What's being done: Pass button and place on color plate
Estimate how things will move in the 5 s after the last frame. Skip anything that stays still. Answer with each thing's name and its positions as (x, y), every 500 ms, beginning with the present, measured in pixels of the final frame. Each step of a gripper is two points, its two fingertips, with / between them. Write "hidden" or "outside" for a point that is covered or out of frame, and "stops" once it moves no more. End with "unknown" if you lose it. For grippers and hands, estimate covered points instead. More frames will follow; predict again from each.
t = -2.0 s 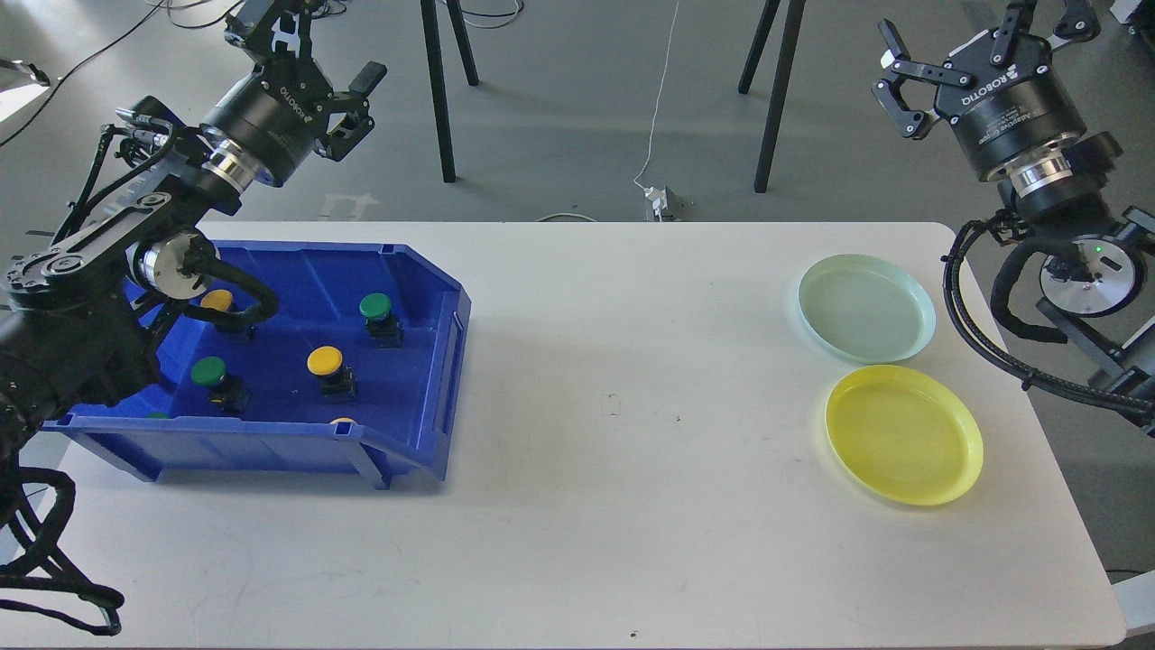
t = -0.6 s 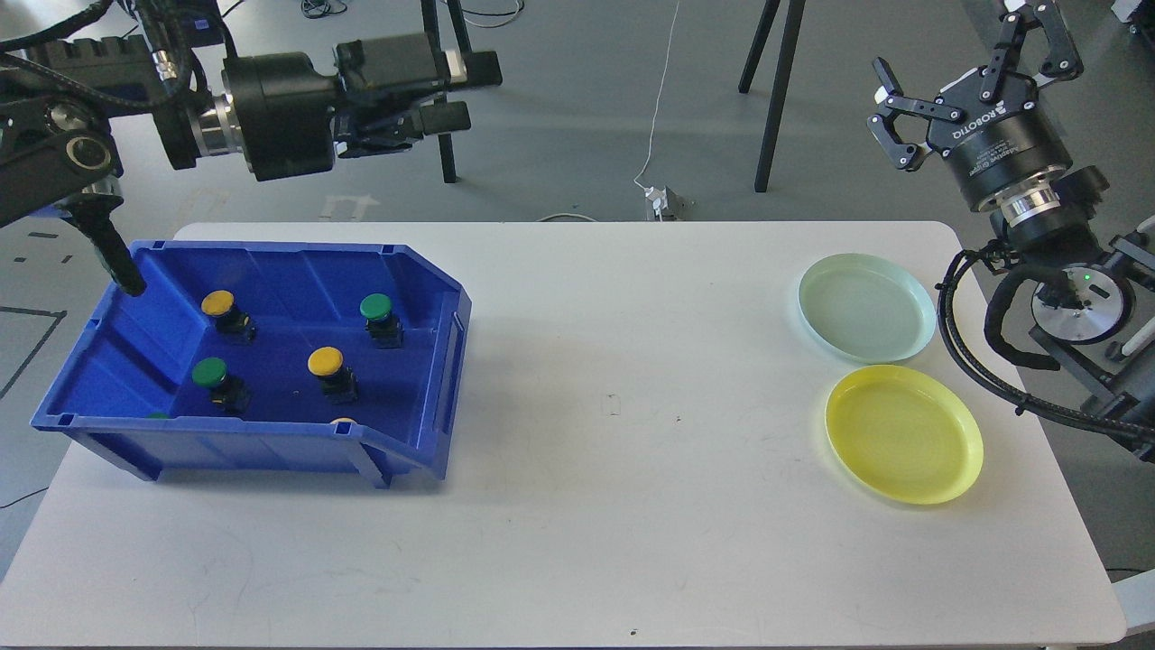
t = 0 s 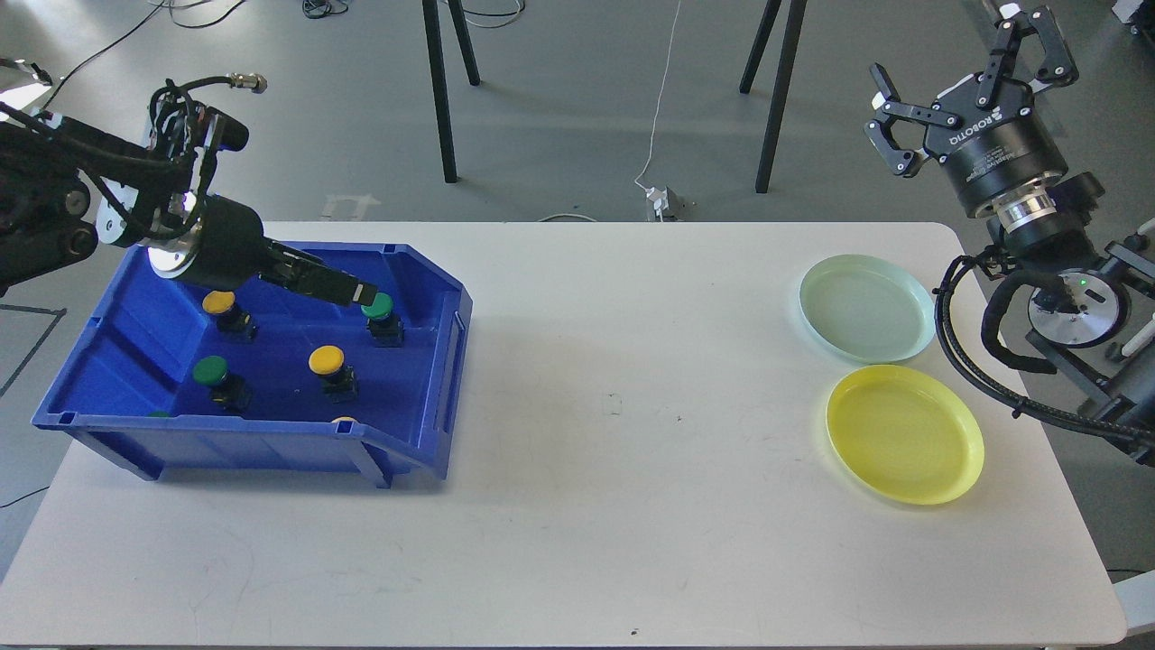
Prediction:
yellow push button: (332, 374) (332, 374) (332, 374) (335, 373) (337, 372) (337, 315) (337, 242) (454, 185) (601, 200) stops
robot's left gripper: (365, 290)/(307, 272) (353, 345)/(295, 330) (357, 353)/(299, 339) (354, 363)/(297, 350) (349, 370)/(304, 362) (333, 368)/(329, 367) (330, 274)/(324, 273) (480, 184)/(476, 189) (597, 185)/(594, 193) stops
robot's right gripper: outside/(882, 65) (986, 3)/(890, 71) (984, 12)/(889, 80) (983, 21)/(889, 88) (980, 33)/(887, 98) (981, 34)/(889, 99) (996, 35)/(901, 96) (977, 49)/(885, 111) (795, 239)/(739, 302) (725, 204)/(669, 267) (679, 178)/(631, 247)

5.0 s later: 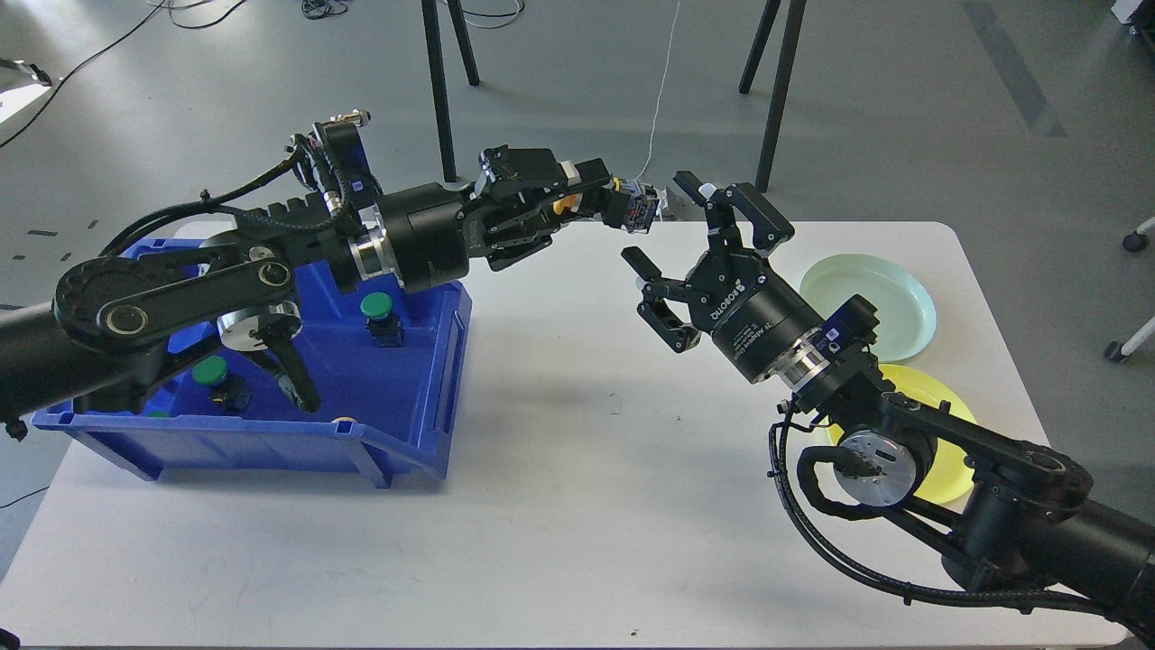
yellow push button: (608, 204) (608, 204) (608, 203) (600, 201) (591, 202) (738, 218) (963, 259) (991, 391) (921, 411) (897, 434) (895, 457)
robot's left gripper: (599, 189)/(597, 197) (600, 190)/(597, 198) (600, 188)/(598, 197) (599, 183)/(593, 203) (591, 148)/(581, 208) (586, 143)/(577, 206) (584, 136)/(576, 203) (579, 132)/(573, 200) (579, 132)/(573, 200) (567, 123)/(567, 194) (560, 113)/(561, 186)
robot's right gripper: (679, 177)/(631, 246) (663, 167)/(615, 238) (646, 163)/(619, 204) (616, 185)/(609, 197) (615, 189)/(608, 200) (749, 161)/(742, 171) (1000, 256)/(1001, 264) (1010, 377)/(1022, 386) (936, 394)/(952, 407) (918, 395)/(942, 416) (946, 268)/(961, 310)

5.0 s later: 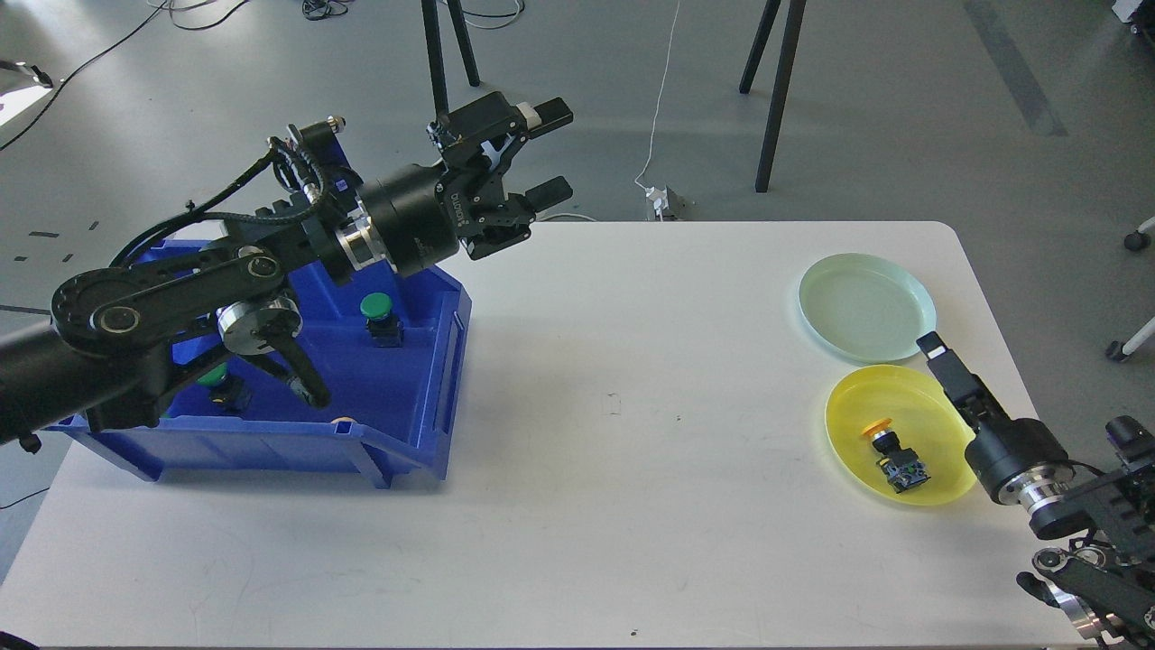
green push button: (218, 385) (218, 385) (218, 385) (218, 385) (218, 385) (218, 385) (222, 383) (224, 383) (224, 383) (247, 372) (300, 232)
robot's left gripper: (562, 114)/(563, 187) (398, 105)/(401, 175) (273, 282)/(217, 268) (252, 312)/(189, 294) (232, 339)/(167, 319) (235, 364)/(173, 345) (231, 376)/(170, 358) (234, 377)/(182, 362) (227, 374)/(204, 367) (237, 357)/(229, 354) (279, 222)/(271, 218)
robot's right gripper: (943, 283)/(961, 324) outside/(902, 16) outside/(893, 8) outside/(898, 22) outside/(907, 22) outside/(906, 31) outside/(906, 43) outside/(904, 56) (1010, 4)/(903, 68) (1010, 6)/(904, 69) (1013, 13)/(907, 75)

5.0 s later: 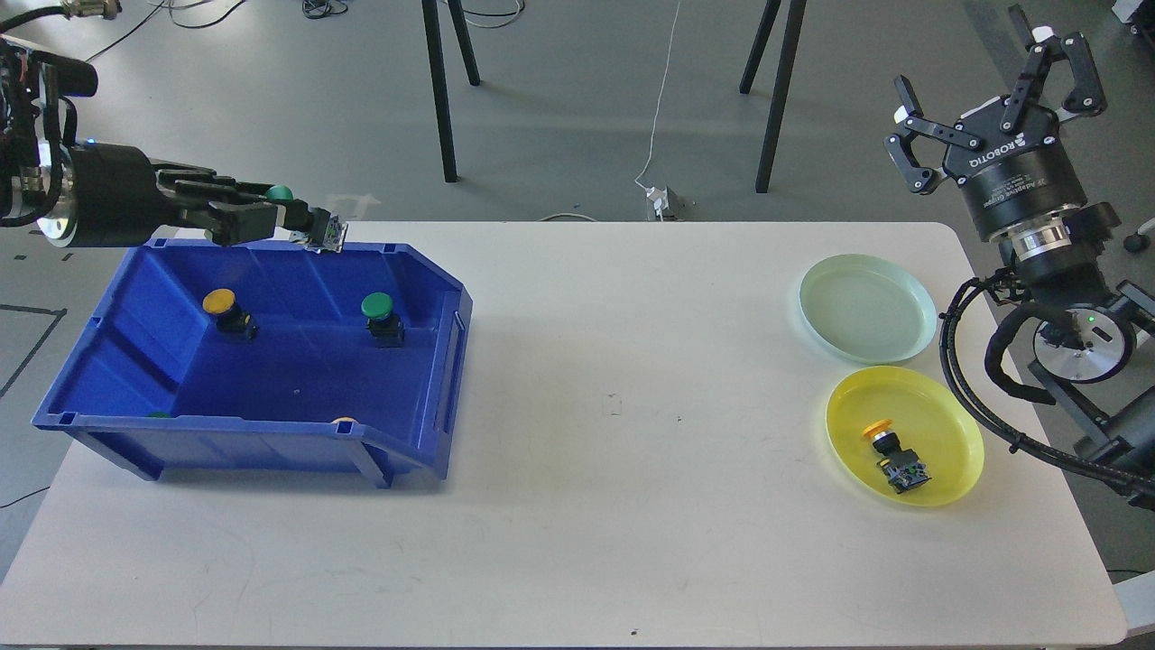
green push button: (305, 218) (443, 96) (575, 196) (577, 199) (577, 199) (574, 202) (571, 205) (760, 134) (924, 238) (909, 281) (877, 303)
robot's left gripper: (284, 206)/(276, 202) (413, 80)/(409, 86) (548, 186)/(546, 193) (550, 188)/(548, 195) (550, 187)/(548, 194) (549, 186)/(546, 195) (553, 170)/(541, 208) (546, 163)/(535, 204) (547, 162)/(537, 203) (544, 156)/(535, 200) (543, 153)/(534, 198)
robot's right gripper: (1013, 14)/(907, 76) (979, 61)/(882, 127) (794, 122)/(732, 199) (653, 159)/(608, 237) (613, 154)/(575, 223) (570, 202)/(569, 202) (576, 200)/(575, 200) (770, 130)/(769, 130) (955, 246)/(956, 247) (904, 264)/(928, 274) (897, 269)/(934, 285)

